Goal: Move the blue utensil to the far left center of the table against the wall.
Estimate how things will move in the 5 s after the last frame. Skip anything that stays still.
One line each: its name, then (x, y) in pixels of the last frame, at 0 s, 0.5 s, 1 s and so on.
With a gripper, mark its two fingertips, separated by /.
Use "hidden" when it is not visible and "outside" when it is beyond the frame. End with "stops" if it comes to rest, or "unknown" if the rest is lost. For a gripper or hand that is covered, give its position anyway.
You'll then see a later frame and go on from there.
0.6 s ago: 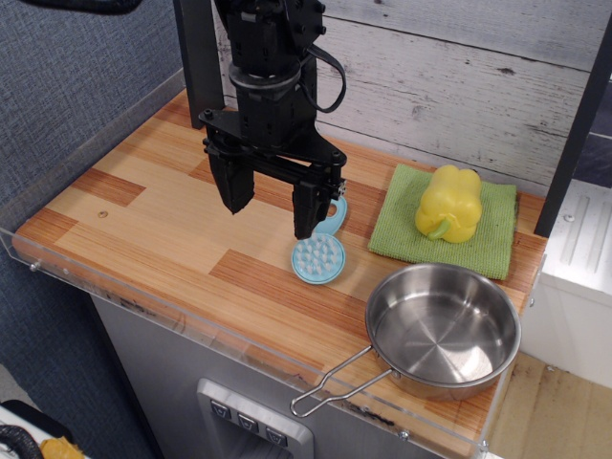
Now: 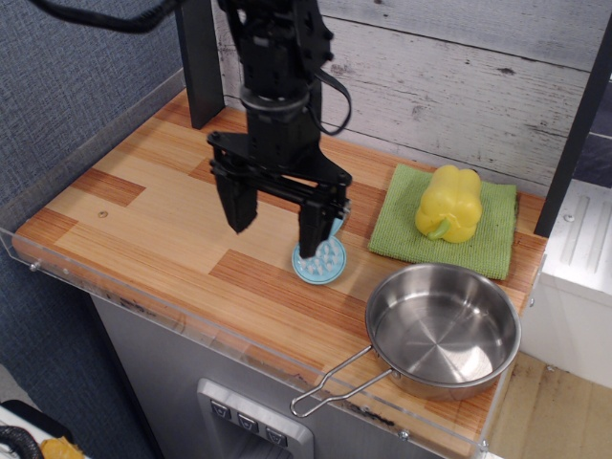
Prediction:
light blue scrub brush: (321, 243) (324, 241) (326, 239) (331, 232) (336, 223) (314, 230) (239, 178) (165, 171) (127, 173) (101, 168) (117, 165)
black robot gripper: (240, 231)/(308, 256) (258, 238)/(324, 262) (275, 245)/(339, 267) (297, 246)/(355, 263) (312, 248)/(360, 261) (291, 261)/(331, 274) (218, 210)/(261, 221) (144, 201)/(182, 216) (113, 203)/(140, 221) (88, 206)/(108, 222) (102, 196)/(124, 211)

